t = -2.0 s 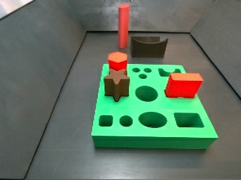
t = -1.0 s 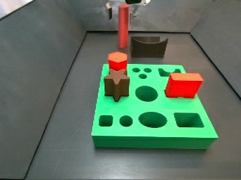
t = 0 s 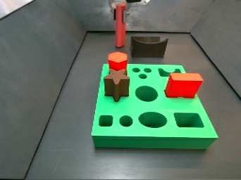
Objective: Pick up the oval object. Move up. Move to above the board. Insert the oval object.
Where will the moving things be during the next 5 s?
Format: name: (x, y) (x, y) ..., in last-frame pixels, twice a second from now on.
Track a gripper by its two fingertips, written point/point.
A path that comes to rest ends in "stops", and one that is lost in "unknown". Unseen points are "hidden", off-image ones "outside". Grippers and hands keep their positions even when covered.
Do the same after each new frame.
red oval peg: (121, 25) (121, 19) (119, 11) (116, 5) (114, 2) (113, 2) (111, 3) (111, 4) (111, 6) (111, 8) (113, 13)
gripper: (125, 22)/(117, 20) (125, 17)/(116, 16) (124, 3)/(115, 2) outside outside outside outside outside outside outside outside

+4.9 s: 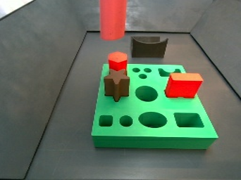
red oval peg: (113, 12) (113, 15) (111, 18) (120, 23) (139, 36) (149, 55) (149, 69) (150, 83) (154, 87) (159, 87) (159, 88)
gripper: outside outside outside (114, 2)/outside (134, 18)/(137, 11) (148, 73)/(150, 61) (168, 85)/(164, 72) (144, 87)/(143, 73) (153, 86)/(149, 73) (163, 93)/(155, 79) (162, 89)/(154, 75)

